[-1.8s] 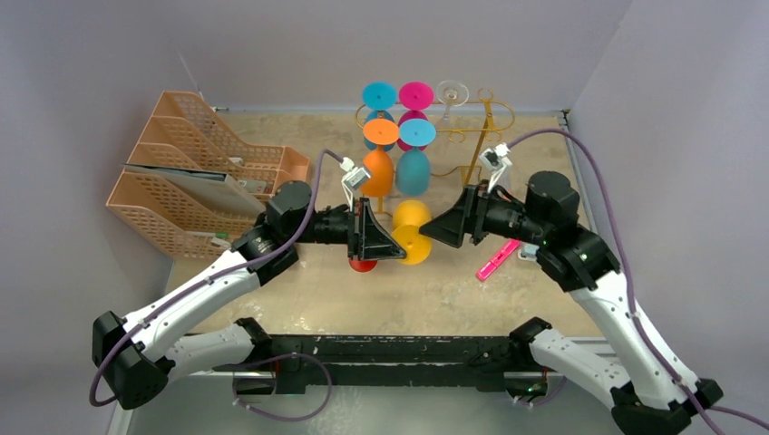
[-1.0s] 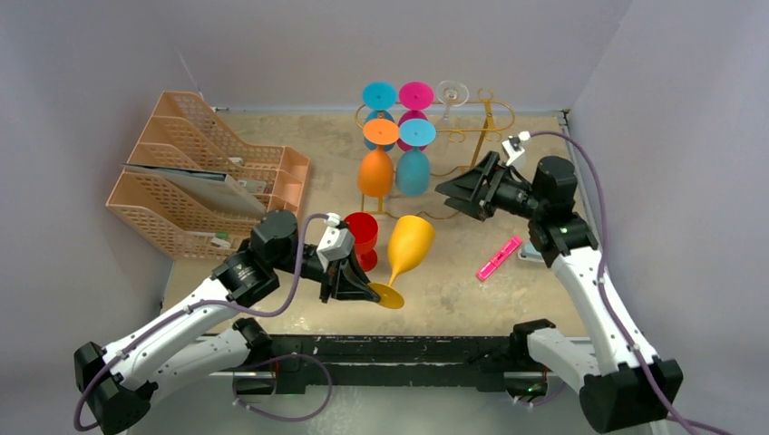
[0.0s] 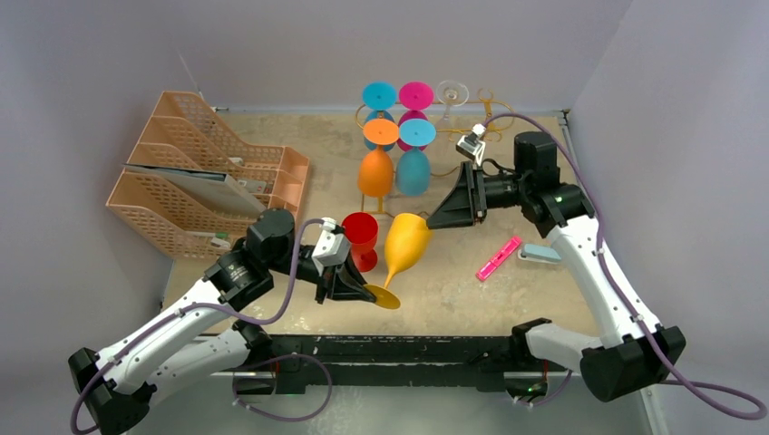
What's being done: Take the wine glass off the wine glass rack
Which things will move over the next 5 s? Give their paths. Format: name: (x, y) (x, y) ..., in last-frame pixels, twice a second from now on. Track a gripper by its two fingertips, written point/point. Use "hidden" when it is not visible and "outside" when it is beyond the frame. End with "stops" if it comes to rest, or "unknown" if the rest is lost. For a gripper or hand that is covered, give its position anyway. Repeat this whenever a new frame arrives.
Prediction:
yellow wine glass: (402, 251) (404, 251) (408, 253) (411, 255) (414, 256) (416, 259) (417, 259) (418, 259) (419, 258) (425, 254) (431, 248)
robot's left gripper: (377, 296)/(377, 298) (377, 296)/(377, 298) (377, 298)/(376, 300) (374, 301)/(373, 303) (374, 300)/(374, 302) (377, 297)/(374, 304) (377, 294)/(374, 305) (379, 290)/(374, 306) (376, 277)/(372, 303) (356, 239)/(370, 273) (319, 219)/(353, 241)
robot's right gripper: (427, 221)/(428, 224) (423, 211)/(430, 216) (412, 225)/(414, 228) (416, 230)/(416, 231) (421, 237)/(421, 237) (424, 240)/(424, 240) (424, 240)/(424, 240) (424, 241)/(424, 241) (424, 240)/(424, 240) (430, 238)/(430, 238) (435, 237)/(435, 237)

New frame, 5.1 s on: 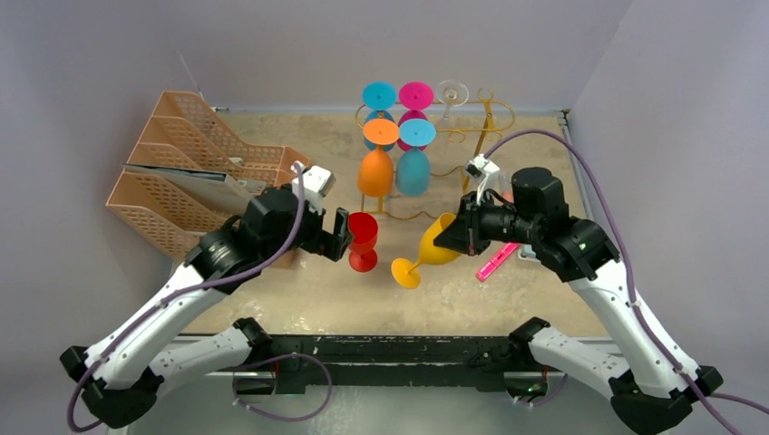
yellow wine glass: (433, 246) (430, 248) (420, 242) (408, 244) (405, 241) stops
robot's left gripper: (316, 218)/(352, 236) (305, 218)/(339, 226) (304, 229)/(337, 239) (296, 222)/(330, 232) (292, 221)/(327, 229) (286, 221)/(323, 229) stops
robot's right gripper: (435, 240)/(435, 240) (424, 256)/(424, 256) (413, 249)/(413, 249) (396, 252)/(396, 252) (391, 246)/(391, 246) (387, 237)/(387, 237) stops

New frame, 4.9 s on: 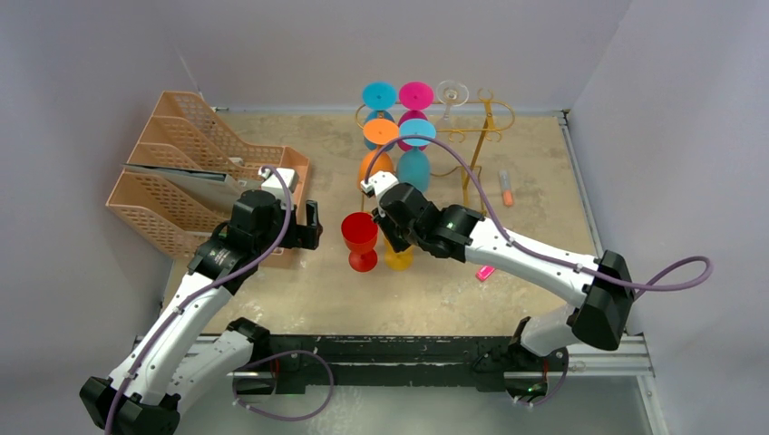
light blue wine glass: (415, 160) (415, 160) (414, 160) (413, 160) (412, 160) (414, 159) (417, 159) (424, 154) (436, 152) (431, 159) (428, 160)
robot's right gripper: (387, 235)/(389, 234) (387, 233)/(390, 231) (403, 212)/(425, 200) (425, 170)/(450, 170) (417, 134)/(433, 139) (422, 123)/(435, 129) (423, 125)/(433, 130) (426, 125)/(428, 125) (430, 124)/(430, 124) (427, 131)/(427, 131) (425, 130)/(425, 130)

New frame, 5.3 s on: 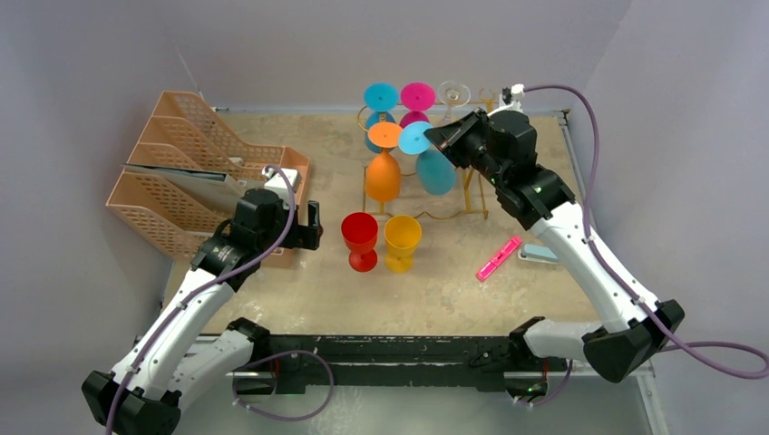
light blue wine glass: (429, 162) (428, 167) (435, 179) (448, 200) (454, 217) (451, 235) (437, 231) stops
robot's left gripper: (283, 222)/(320, 229) (282, 222)/(320, 228) (276, 221)/(315, 226) (274, 214)/(314, 221) (298, 201)/(330, 215) (342, 216)/(358, 228) (381, 234)/(396, 246) (401, 229)/(410, 236) (415, 232)/(420, 236) (419, 237)/(422, 241) (425, 248)/(427, 251)
robot's right gripper: (428, 131)/(428, 131) (427, 138)/(427, 138) (433, 150)/(433, 150) (440, 176)/(440, 176) (444, 198)/(444, 198) (444, 218)/(444, 218) (434, 214)/(434, 214) stops

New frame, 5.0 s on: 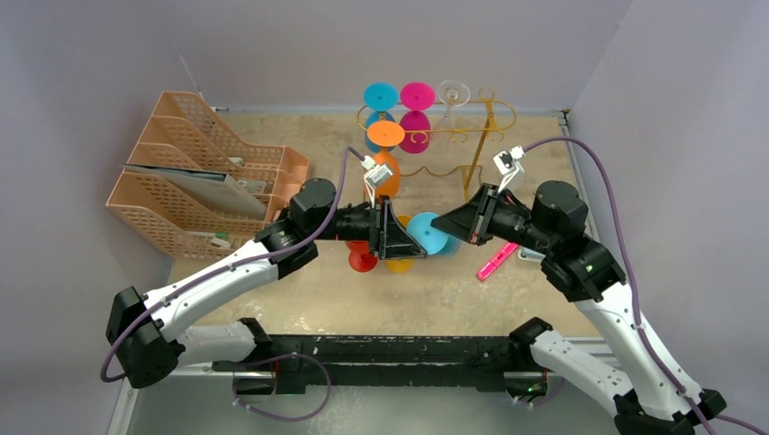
light blue wine glass: (435, 236) (433, 236) (434, 233) (436, 245) (413, 238) (407, 244) (406, 242) (409, 245) (413, 247) stops
robot's left gripper: (425, 248)/(427, 252) (423, 246)/(425, 250) (432, 253)/(432, 254) (422, 280)/(421, 282) (398, 284)/(398, 286) (389, 291)/(389, 292) (384, 292)/(384, 294) (388, 293)/(387, 295) stops
robot's right gripper: (433, 219)/(433, 219) (431, 227)/(431, 227) (433, 233)/(438, 226) (452, 223)/(476, 215) (430, 223)/(452, 217) (427, 201)/(441, 202) (422, 193)/(429, 199) (419, 206)/(421, 211) (418, 214)/(418, 216) stops

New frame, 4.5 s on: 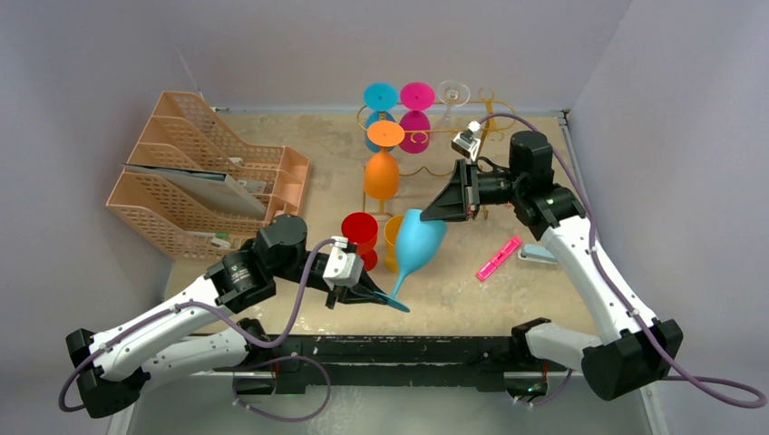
light blue wine glass: (417, 248) (419, 249) (422, 249) (423, 249) (423, 249) (419, 250) (415, 251) (413, 253) (416, 256) (419, 261) (421, 267)
robot's left gripper: (388, 297)/(388, 299) (389, 297)/(389, 299) (390, 298)/(389, 299) (390, 295)/(388, 301) (390, 291)/(388, 301) (390, 287)/(388, 301) (388, 295)/(387, 297) (380, 301)/(379, 303) (383, 303)/(383, 305) (384, 303)/(383, 305) (386, 278)/(380, 313)
robot's right gripper: (420, 218)/(420, 219) (421, 218)/(422, 219) (423, 220)/(423, 220) (424, 221)/(424, 221) (424, 221)/(424, 221) (421, 220)/(421, 220) (417, 216)/(417, 217) (424, 224)/(424, 226) (429, 232)/(428, 233) (428, 236)/(428, 236) (431, 243)/(431, 243)

